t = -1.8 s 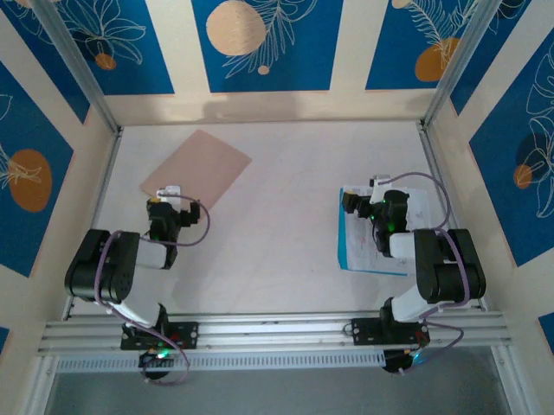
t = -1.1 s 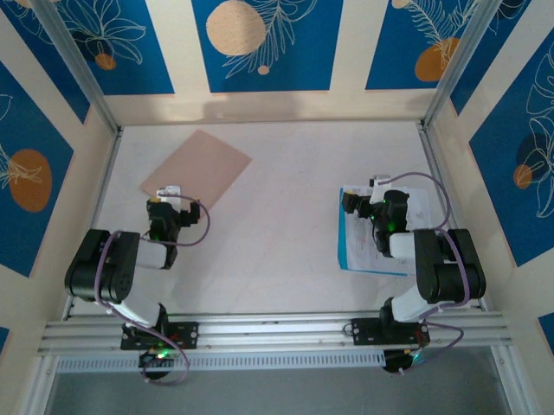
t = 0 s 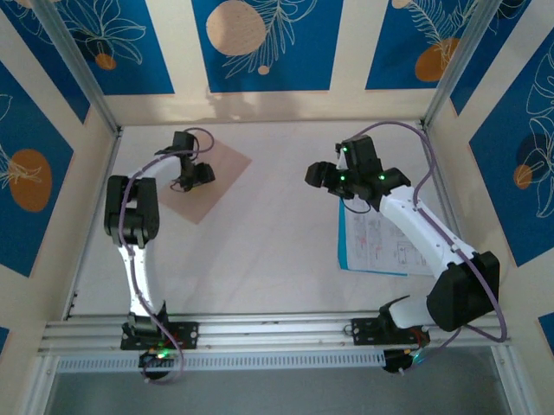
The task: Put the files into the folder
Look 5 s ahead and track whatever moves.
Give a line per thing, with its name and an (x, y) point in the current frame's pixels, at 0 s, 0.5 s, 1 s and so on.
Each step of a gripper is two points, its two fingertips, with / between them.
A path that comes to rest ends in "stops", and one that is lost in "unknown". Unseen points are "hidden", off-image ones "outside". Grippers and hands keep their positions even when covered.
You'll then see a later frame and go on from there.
pink folder: (197, 175) (214, 183) (248, 206) (275, 225) (275, 225) (275, 225) (275, 225) (275, 224) (274, 222) (275, 220) (275, 217)
robot's left gripper: (196, 184)/(210, 179) (215, 195)/(225, 188) (276, 232)/(283, 223) (281, 236)/(287, 225) (281, 236)/(287, 225) (274, 238)/(285, 224) (258, 269)/(271, 254) (261, 270)/(267, 256) (263, 263)/(267, 253) (267, 257)/(269, 251) (274, 248)/(274, 248)
robot's right gripper: (309, 177)/(328, 184) (308, 192)/(326, 200) (313, 210)/(329, 220) (300, 223)/(316, 231) (297, 225)/(313, 232) stops

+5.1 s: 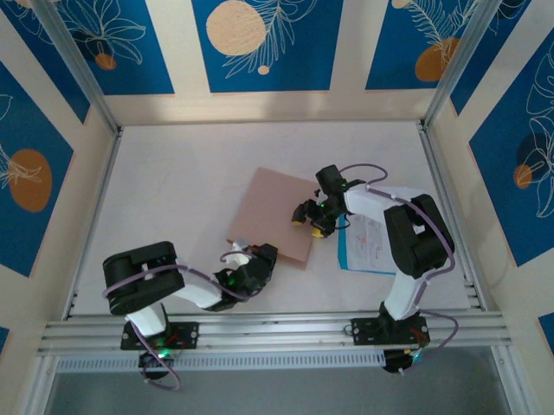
pink folder: (275, 216) (275, 214) (277, 212) (278, 209) (277, 209) (277, 211) (280, 214) (281, 219) (269, 222) (244, 223) (245, 225)
robot's left gripper: (275, 247)/(275, 247) (277, 244)/(277, 244) (272, 245)/(284, 235) (259, 237)/(283, 253) (267, 223)/(284, 238) (281, 226)/(281, 226) (273, 223)/(273, 223) (262, 224)/(262, 224) (224, 226)/(231, 226) (166, 257)/(177, 246) (201, 227)/(213, 218)
robot's right gripper: (295, 223)/(311, 232) (304, 219)/(307, 222) (300, 209)/(301, 209) (295, 199)/(296, 200) (296, 201)/(296, 201) (295, 201)/(296, 202) (310, 182)/(326, 197) (286, 221)/(288, 222) (289, 233)/(290, 233) (288, 233)/(289, 233) (283, 212)/(291, 215)

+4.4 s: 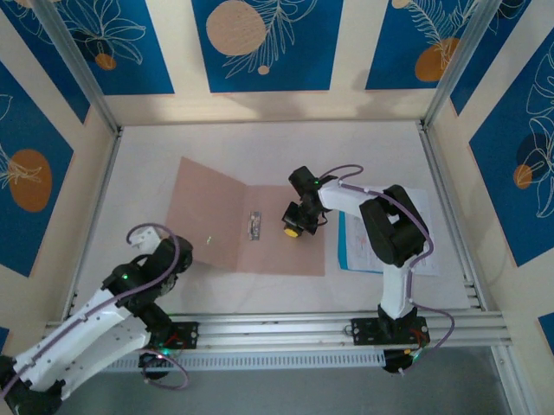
pink folder: (243, 223) (245, 225) (246, 227) (248, 228) (248, 228) (248, 226) (248, 226) (248, 226) (248, 226) (255, 226) (260, 225)
white printed sheet: (390, 230) (390, 230) (390, 230) (390, 230) (390, 230) (388, 231) (387, 231) (387, 231) (387, 231) (381, 228) (377, 228)
white printed sheet: (390, 230) (390, 230) (390, 230) (390, 230) (390, 230) (386, 231) (384, 231) (384, 231) (384, 231) (377, 228) (371, 228)
robot's left gripper: (169, 252)/(180, 244) (185, 232)/(196, 221) (247, 241)/(260, 239) (261, 250)/(273, 251) (261, 250)/(273, 251) (265, 247)/(276, 248) (266, 245)/(281, 248) (240, 209)/(260, 210) (249, 211)/(266, 216) (258, 213)/(273, 218) (264, 215)/(279, 217)
robot's right gripper: (289, 233)/(289, 233) (281, 218)/(288, 221) (325, 231)/(333, 236) (329, 245)/(340, 252) (330, 257)/(341, 262) (333, 260)/(338, 262) (327, 248)/(340, 251) (371, 228)/(381, 237) (372, 235)/(381, 244) (365, 233)/(376, 242) (357, 231)/(372, 240)

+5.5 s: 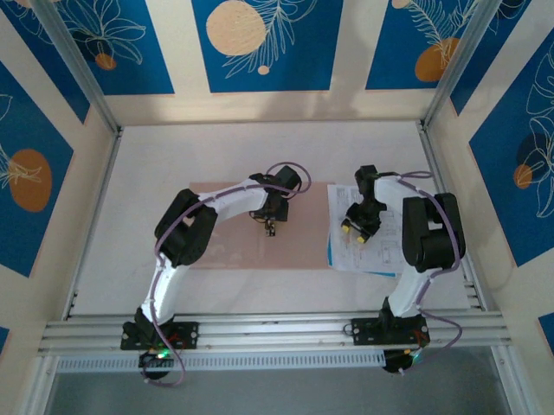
white printed sheet: (372, 227) (352, 225) (339, 222) (337, 221) (331, 221) (317, 222) (309, 222) stops
white printed sheet: (365, 227) (345, 225) (331, 222) (329, 220) (323, 221) (310, 222) (301, 222) stops
blue booklet: (363, 231) (363, 231) (363, 231) (363, 231) (357, 230) (342, 229) (333, 228) stops
robot's left gripper: (266, 215)/(280, 217) (269, 215)/(283, 215) (269, 216)/(285, 216) (289, 206)/(306, 205) (263, 217)/(279, 214) (251, 222)/(262, 220) (248, 217)/(261, 215) (273, 214)/(288, 211) (282, 221)/(296, 219) (286, 223)/(300, 221) (280, 224)/(295, 223)
robot's right gripper: (348, 232)/(358, 239) (325, 230)/(332, 235) (314, 225)/(323, 231) (338, 197)/(349, 208) (382, 222)/(388, 231) (367, 223)/(370, 226) (356, 222)/(359, 226) (351, 213)/(357, 220) (339, 218)/(345, 224) stops

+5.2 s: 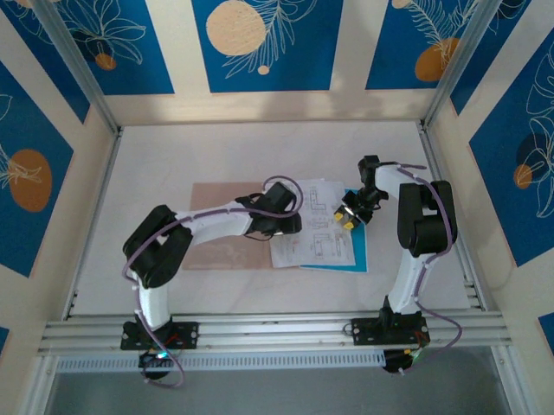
white printed sheet: (309, 222) (309, 222) (312, 222) (312, 222) (310, 221) (292, 217) (276, 221) (261, 224) (254, 226) (254, 226) (247, 226)
robot's left gripper: (281, 228)/(297, 226) (283, 235)/(298, 234) (287, 236)/(301, 235) (290, 232)/(300, 231) (291, 233)/(291, 233) (259, 224)/(259, 224) (228, 232)/(228, 232) stops
robot's right gripper: (338, 220)/(344, 226) (338, 221)/(344, 226) (338, 221)/(344, 226) (338, 221)/(344, 226) (330, 212)/(343, 223) (314, 196)/(328, 206) (283, 205)/(296, 212) (273, 208)/(286, 215) (267, 206)/(280, 212) (264, 218)/(273, 222) (262, 228)/(267, 229)

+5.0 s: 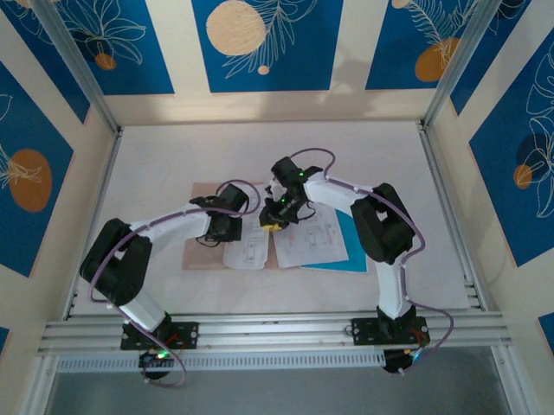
white printed sheet: (247, 226) (256, 220) (273, 200) (273, 210) (268, 211) (259, 213) (249, 216) (240, 218) (231, 220) (228, 221) (225, 224)
robot's left gripper: (228, 234)/(228, 234) (218, 232)/(232, 231) (192, 245)/(199, 243) (183, 253)/(184, 252) (182, 256)/(182, 256) stops
robot's right gripper: (262, 228)/(267, 229) (277, 223)/(278, 223) (289, 206)/(289, 206) (288, 219)/(289, 219) (285, 221)/(286, 220) (276, 221)/(277, 221) (266, 225)/(267, 225) (255, 227)/(256, 227) (248, 229)/(248, 229) (254, 225)/(254, 225) (247, 230)/(247, 230)

